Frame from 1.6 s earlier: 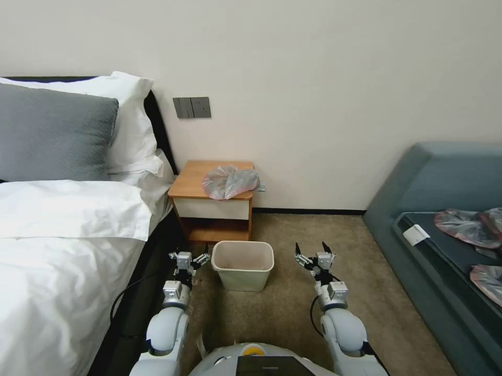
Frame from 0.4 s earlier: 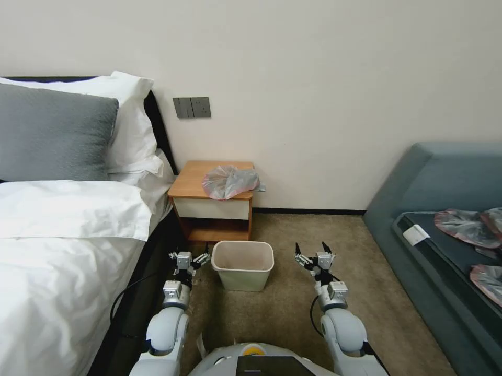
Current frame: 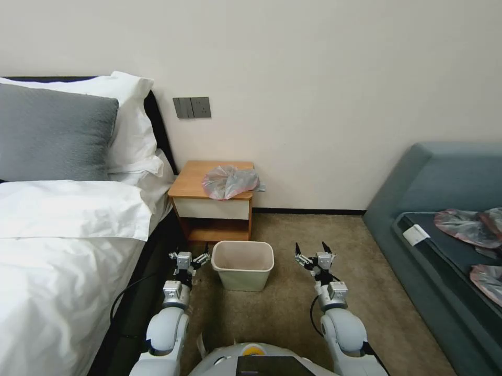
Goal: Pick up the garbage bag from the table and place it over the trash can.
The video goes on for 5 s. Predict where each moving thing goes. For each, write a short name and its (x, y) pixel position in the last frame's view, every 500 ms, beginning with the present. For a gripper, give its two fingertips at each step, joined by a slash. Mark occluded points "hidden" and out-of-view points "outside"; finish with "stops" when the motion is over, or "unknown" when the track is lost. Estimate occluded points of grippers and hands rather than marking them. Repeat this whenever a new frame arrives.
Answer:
translucent gray garbage bag: (231, 182) (231, 182) (231, 182) (231, 182) (231, 182) (231, 182) (231, 182) (231, 182) (231, 182) (230, 183) (226, 203)
robot's left gripper: (182, 241)/(208, 242) (178, 238)/(205, 238) (163, 227)/(197, 226) (159, 233)/(193, 230) (165, 229)/(198, 229) (164, 227)/(197, 225) (165, 232)/(197, 228) stops
robot's right gripper: (322, 243)/(296, 243) (323, 241)/(297, 242) (337, 229)/(304, 230) (330, 230)/(300, 228) (307, 223)/(289, 214) (284, 209)/(277, 195) (274, 199)/(272, 184) (266, 193)/(265, 178) (262, 188)/(262, 181) (258, 185)/(258, 185) (257, 197)/(257, 197)

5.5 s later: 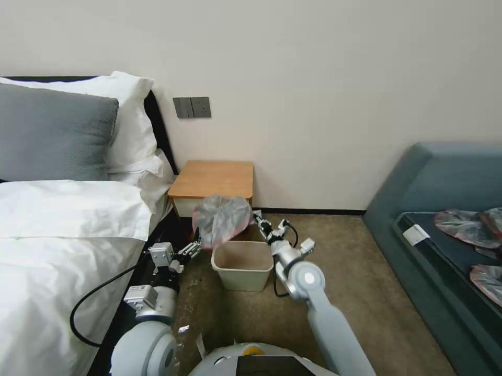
translucent gray garbage bag: (223, 221) (226, 232) (229, 243) (232, 253) (232, 254) (232, 254) (232, 254) (233, 253) stops
robot's left gripper: (166, 231)/(198, 228) (164, 229)/(197, 226) (164, 229)/(197, 226) (165, 230)/(197, 227) (175, 237)/(204, 235) (194, 247)/(219, 246) (204, 244)/(222, 242) (206, 248)/(222, 247) (210, 251)/(222, 250) (211, 252)/(222, 251) (213, 254)/(223, 253)
robot's right gripper: (254, 217)/(254, 217) (254, 234)/(254, 234) (260, 247)/(257, 244) (272, 251)/(264, 240) (279, 249)/(269, 236) (278, 247)/(267, 234) (278, 248)/(266, 236) (281, 247)/(269, 235) (284, 249)/(272, 237) stops

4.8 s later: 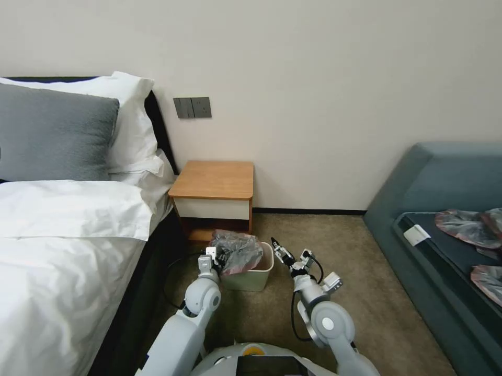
translucent gray garbage bag: (236, 251) (237, 251) (231, 250) (224, 242) (223, 242) (224, 241) (225, 240) (227, 239) (230, 237) (229, 240) (227, 241)
beige trash can: (242, 265) (242, 266) (239, 256) (234, 244) (234, 244) (234, 244) (235, 244) (235, 244) (232, 243) (227, 239) (226, 239)
robot's left gripper: (213, 254)/(224, 253) (216, 255)/(220, 255) (210, 249)/(212, 249) (201, 237)/(203, 237) (201, 236)/(202, 236) (200, 233)/(202, 233) (201, 232)/(203, 232) (201, 232)/(203, 232) (199, 235)/(201, 235) (193, 234)/(195, 233) (195, 233)/(196, 233)
robot's right gripper: (285, 250)/(273, 238) (285, 250)/(273, 238) (281, 236)/(266, 226) (267, 229)/(246, 232) (263, 221)/(242, 228) (261, 215)/(245, 218) (253, 219)/(248, 221) (253, 216)/(253, 216) (265, 210)/(264, 210) (265, 219)/(265, 219) (266, 227)/(265, 227)

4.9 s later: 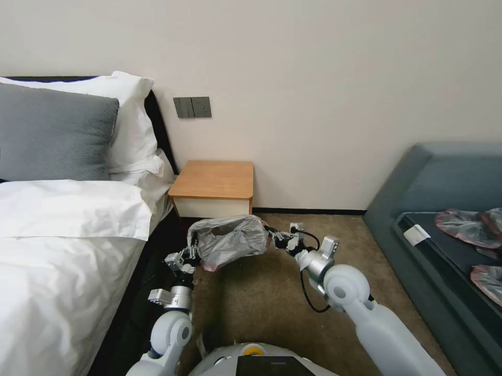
translucent gray garbage bag: (227, 241) (226, 242) (224, 238) (222, 235) (222, 234) (223, 234) (224, 233) (225, 232) stops
beige trash can: (227, 239) (224, 239) (223, 235) (221, 232) (221, 231) (221, 231) (221, 231) (221, 230) (224, 231) (227, 234) (229, 234)
robot's right gripper: (265, 226)/(265, 226) (273, 223)/(264, 221) (272, 230)/(265, 217) (263, 231)/(259, 217) (261, 227)/(258, 216) (261, 220)/(260, 217) (262, 218)/(262, 218) (268, 216)/(268, 216) (274, 217)/(274, 217) (268, 224)/(268, 224) (270, 223)/(270, 223)

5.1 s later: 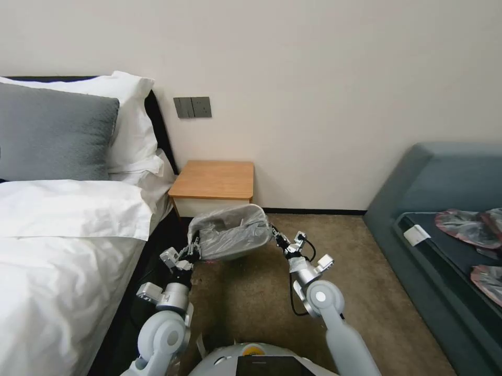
translucent gray garbage bag: (229, 233) (226, 230) (231, 238) (238, 241) (244, 243) stops
beige trash can: (229, 233) (226, 230) (231, 239) (238, 244) (244, 246) (245, 245) stops
robot's left gripper: (197, 232)/(198, 231) (193, 229)/(194, 229) (200, 230)/(201, 230) (209, 230)/(211, 230) (213, 231)/(214, 231) (213, 227)/(215, 228) (213, 224)/(214, 225) (213, 223)/(215, 223) (213, 223)/(215, 223) (213, 223)/(215, 223) (211, 226)/(212, 226)
robot's right gripper: (270, 224)/(269, 224) (281, 231)/(275, 227) (282, 209)/(264, 212) (244, 232)/(234, 246) (240, 244)/(240, 245) (242, 242)/(242, 242) (232, 239)/(232, 239) (226, 240)/(226, 240) (225, 239)/(225, 239) (227, 239)/(227, 239) (225, 235)/(225, 235)

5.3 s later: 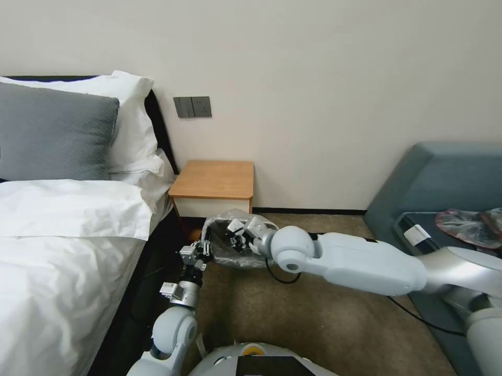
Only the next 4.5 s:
translucent gray garbage bag: (241, 239) (242, 241) (240, 243) (237, 247) (236, 260) (237, 274) (238, 279) (238, 280) (238, 278) (237, 272)
beige trash can: (241, 241) (241, 243) (239, 246) (237, 250) (236, 262) (237, 277) (238, 282) (238, 283) (238, 280) (236, 275)
robot's left gripper: (208, 227)/(210, 227) (208, 230)/(209, 230) (206, 232)/(208, 232) (203, 236)/(204, 236) (203, 245)/(204, 245) (205, 264)/(206, 264) (206, 269)/(207, 269) (208, 273)/(209, 273) (205, 272)/(212, 271) (195, 269)/(216, 266)
robot's right gripper: (227, 236)/(227, 236) (244, 234)/(244, 234) (259, 227)/(259, 227) (288, 223)/(288, 223) (322, 249)/(305, 250) (336, 259)/(303, 260) (337, 260)/(304, 261) (333, 261)/(301, 261) stops

